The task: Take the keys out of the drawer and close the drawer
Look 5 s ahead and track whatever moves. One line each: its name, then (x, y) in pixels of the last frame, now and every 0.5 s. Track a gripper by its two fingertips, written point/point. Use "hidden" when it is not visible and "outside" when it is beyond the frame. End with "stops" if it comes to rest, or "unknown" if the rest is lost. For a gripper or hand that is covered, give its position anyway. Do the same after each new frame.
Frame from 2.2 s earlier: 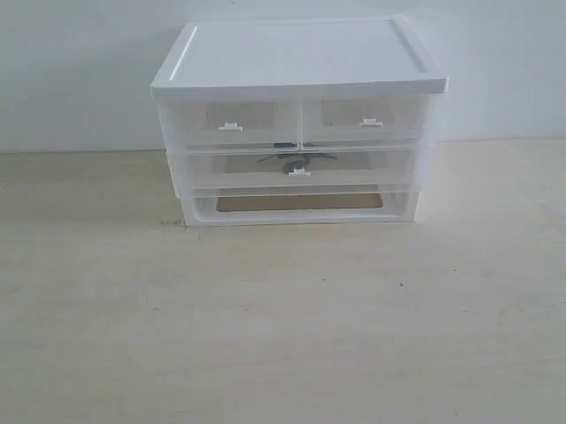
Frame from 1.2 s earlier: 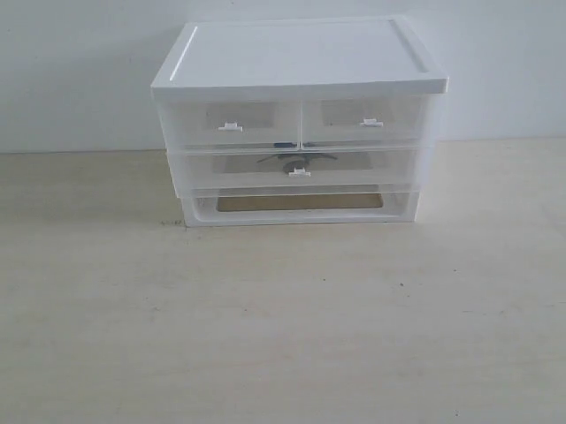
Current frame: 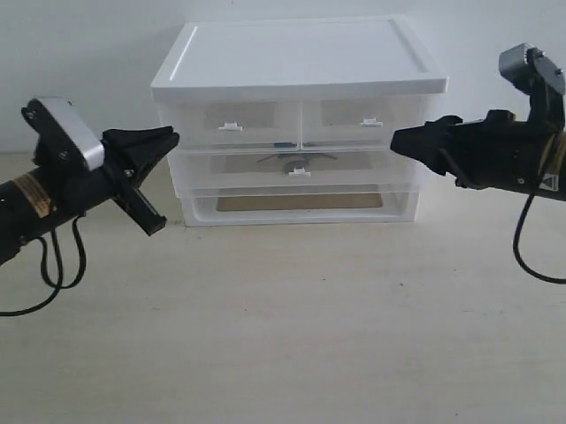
robot's left gripper: (172, 132)/(175, 135) (189, 128)/(192, 130) (190, 128)/(192, 130) (189, 127)/(191, 129) (188, 126)/(191, 129) (189, 126)/(191, 129) (189, 127)/(191, 129) (189, 127)/(191, 129) (189, 126)/(191, 129) (212, 138)/(214, 141) (216, 120)/(218, 123)
robot's right gripper: (389, 141)/(411, 150) (322, 149)/(339, 162) (315, 177)/(329, 192) (283, 171)/(297, 184) (273, 171)/(282, 187) (282, 201)/(294, 209) (320, 208)/(335, 214) (407, 160)/(427, 164) (399, 158)/(420, 161) (394, 181)/(414, 183) (344, 194)/(361, 199)

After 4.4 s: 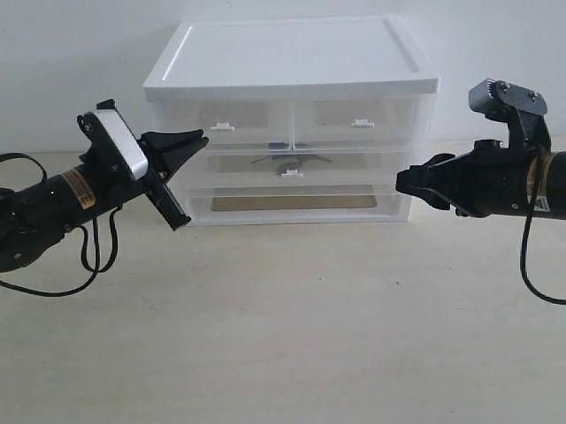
bunch of keys with blue tag: (290, 158) (291, 158) (292, 157) (292, 157) (292, 157) (292, 158) (294, 175) (294, 175) (301, 185) stops
wide clear plastic drawer: (293, 165) (293, 165) (294, 164) (294, 164) (294, 164) (294, 165) (302, 184) (302, 184) (305, 192) stops
white plastic drawer cabinet: (292, 121) (293, 121) (294, 120) (294, 120) (294, 120) (294, 120) (295, 120) (296, 120) (301, 122) stops
robot's left gripper: (201, 135)/(203, 138) (214, 120)/(216, 123) (218, 121)/(220, 124) (218, 121)/(220, 123) (218, 121)/(220, 123) (218, 121)/(220, 123) (220, 121)/(222, 124) (226, 107)/(228, 108) (230, 105)/(232, 107) (228, 72)/(230, 74) (242, 89)/(244, 91)
robot's right gripper: (396, 181)/(416, 183) (360, 190)/(379, 194) (291, 170)/(309, 193) (292, 163)/(305, 180) (283, 164)/(295, 179) (291, 180)/(293, 182) (299, 208)/(302, 210) (300, 211)/(302, 213) (300, 230)/(302, 232) (310, 231)/(312, 232) (334, 213)/(334, 213)

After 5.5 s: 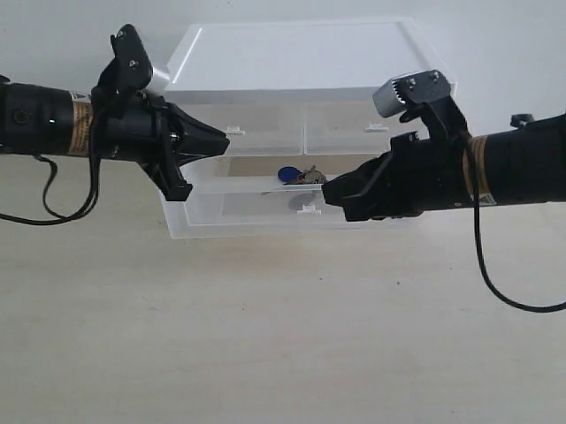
bunch of keys with blue tag: (302, 185) (310, 179) (310, 179) (310, 179) (309, 178) (309, 175) (310, 202) (309, 210) stops
wide clear plastic drawer: (307, 192) (314, 186) (314, 186) (314, 186) (313, 185) (312, 182) (315, 202) (314, 209) stops
robot's left gripper: (222, 138)/(224, 140) (227, 114)/(229, 116) (232, 115)/(234, 116) (235, 116)/(236, 117) stops
robot's right gripper: (323, 192)/(335, 186) (331, 157)/(362, 134) (449, 95)/(498, 76) (370, 170)/(391, 141) (364, 183)/(372, 148) (368, 179)/(368, 175) (373, 214)/(372, 211) (362, 222)/(361, 204) (320, 143)/(337, 117) (293, 168)/(325, 142) (297, 170)/(331, 144)

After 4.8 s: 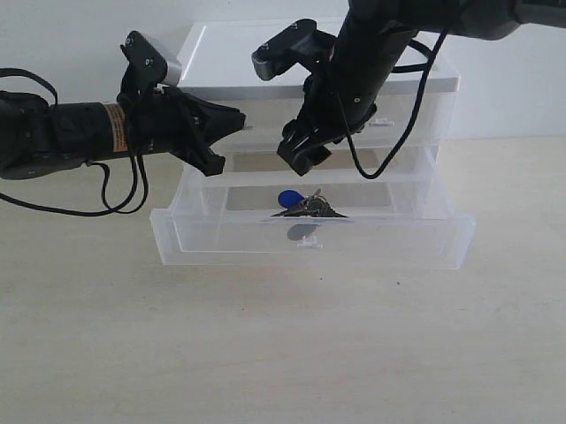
bunch of keys with blue tag: (307, 212) (307, 212) (307, 212) (305, 213) (304, 214) (308, 208) (325, 177) (313, 218) (301, 259) (296, 296) (325, 238)
wide clear plastic drawer: (311, 211) (311, 211) (311, 211) (311, 211) (311, 211) (311, 211) (311, 211) (311, 211) (311, 211) (311, 211) (318, 197)
robot's left gripper: (237, 116)/(239, 118) (237, 116)/(239, 118) (237, 116)/(239, 118) (237, 116)/(239, 118) (237, 116)/(239, 118) (237, 116)/(239, 118) (237, 116)/(239, 118) (246, 97)/(248, 99) (219, 40)/(221, 43) (181, 10)/(184, 13) (180, 11)/(183, 14)
robot's right gripper: (296, 174)/(327, 146) (308, 147)/(352, 128) (296, 177)/(342, 167) (289, 192)/(331, 180) (284, 215)/(325, 200) (300, 214)/(315, 206) (319, 162)/(320, 161) (303, 90)/(305, 89) (293, 136)/(295, 134) (288, 278)/(290, 277) (323, 223)/(324, 222)

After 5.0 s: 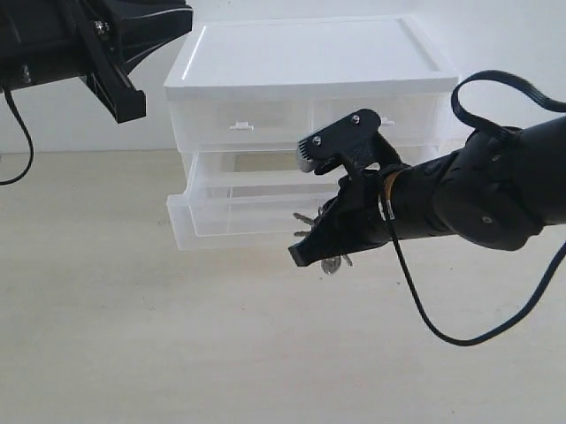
bunch of keys with blue tag: (325, 238) (301, 221) (303, 235) (310, 257) (316, 269) stops
wide clear plastic drawer: (318, 197) (311, 183) (312, 182) (312, 181) (312, 181) (311, 172) (310, 165) stops
robot's left gripper: (180, 11)/(183, 14) (178, 13)/(180, 16) (176, 11)/(179, 14) (176, 13)/(178, 15) (176, 14)/(179, 17) (176, 15)/(179, 18) (176, 15)/(179, 18) (177, 18)/(179, 21) (180, 113)/(183, 115) (122, 137)/(125, 140) outside
robot's right gripper: (323, 223)/(324, 222) (301, 207)/(303, 206) (306, 261)/(308, 260) (302, 241)/(304, 238) (313, 243)/(325, 233) (331, 185)/(331, 184) (320, 169)/(320, 169) (356, 138)/(357, 138) (471, 112)/(471, 112) outside outside

